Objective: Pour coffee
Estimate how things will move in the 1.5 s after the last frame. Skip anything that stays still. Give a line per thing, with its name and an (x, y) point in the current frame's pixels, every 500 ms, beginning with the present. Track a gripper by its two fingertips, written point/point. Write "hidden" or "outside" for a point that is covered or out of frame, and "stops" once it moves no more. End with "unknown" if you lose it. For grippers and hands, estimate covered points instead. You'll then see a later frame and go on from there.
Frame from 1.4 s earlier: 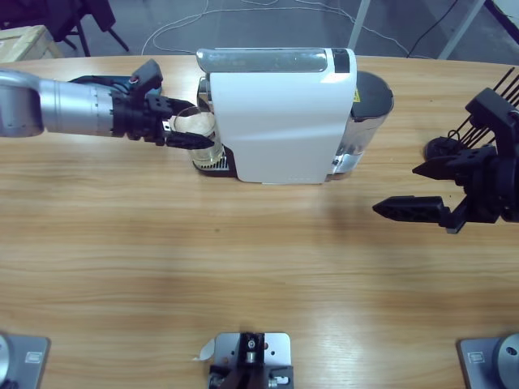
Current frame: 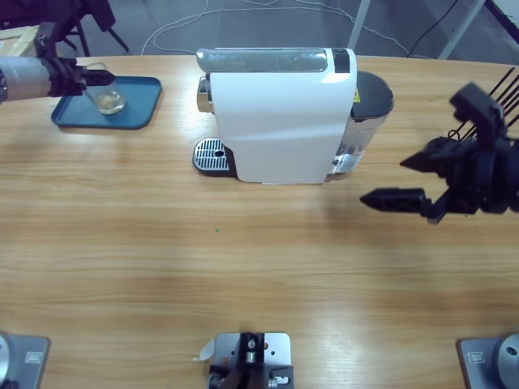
clear glass cup: (103, 88) (95, 88) stops
left gripper: (115, 78)/(104, 69) (99, 69)/(87, 60) (87, 112)/(69, 96) (90, 198)/(66, 169)
right gripper: (359, 199)/(399, 164) (373, 212)/(413, 175) (399, 220)/(437, 179) (407, 219)/(445, 177)

